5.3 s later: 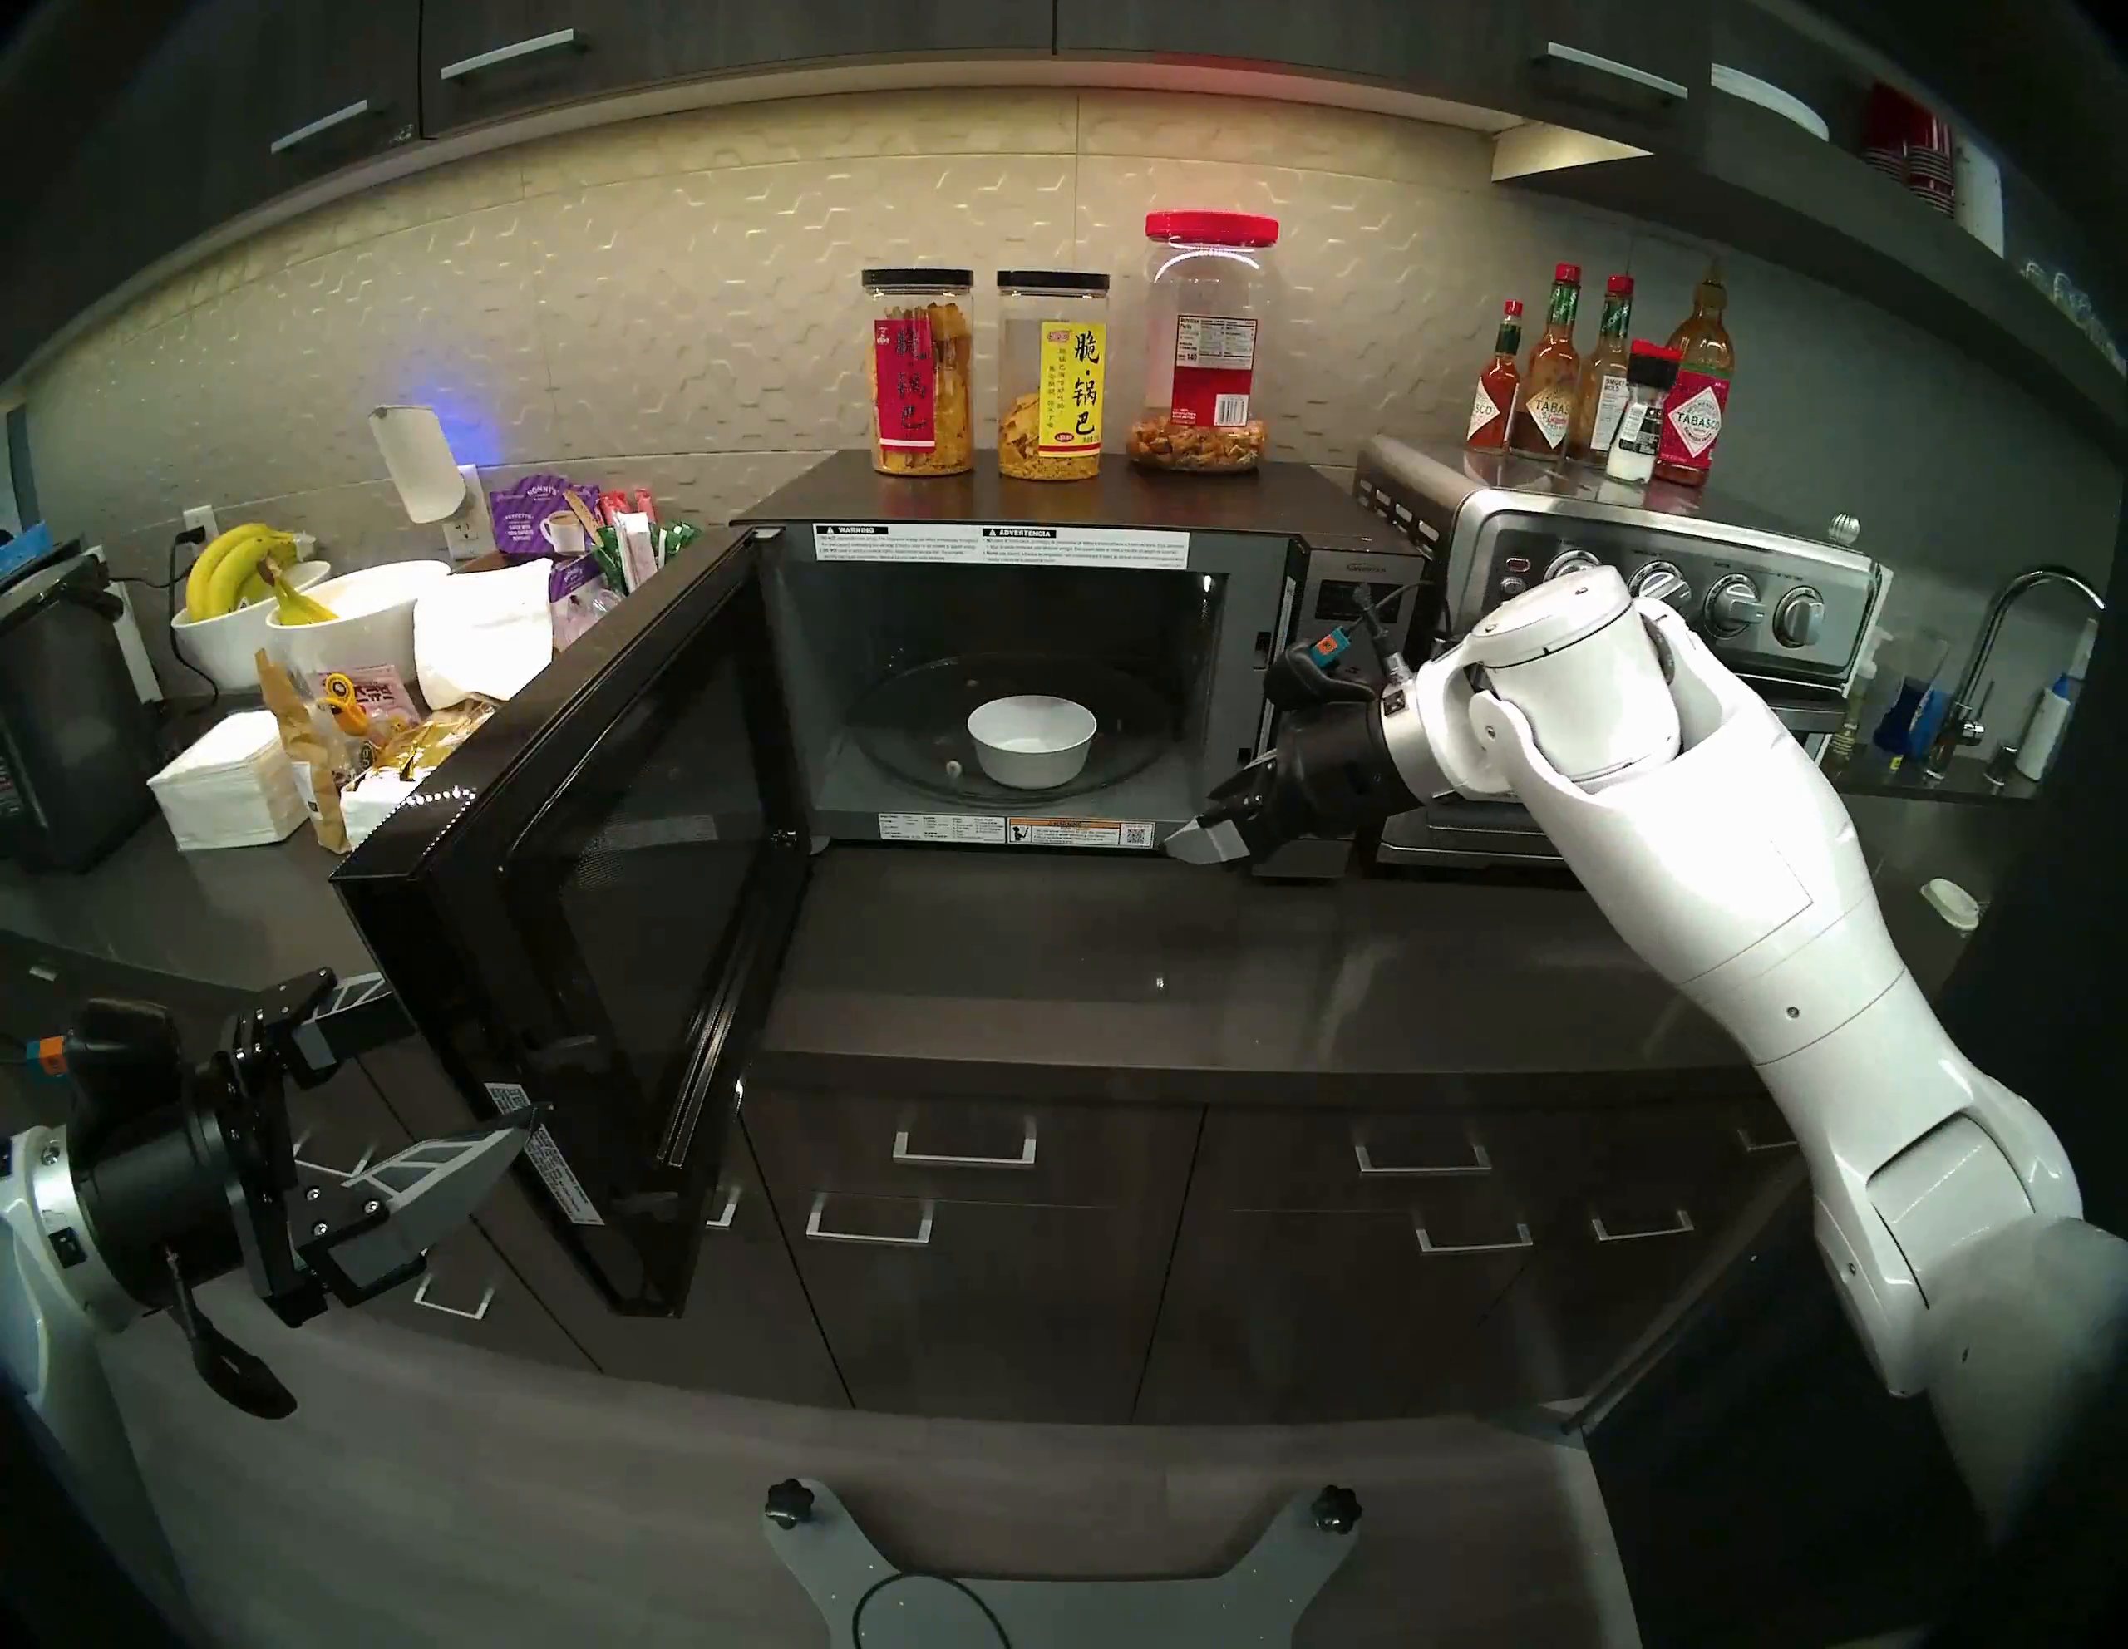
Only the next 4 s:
robot's right gripper: (1220, 801)/(1170, 850) (1324, 805)/(1275, 858) (1403, 842)/(1357, 888) (1464, 860)/(1417, 899) (1466, 882)/(1418, 921) stops

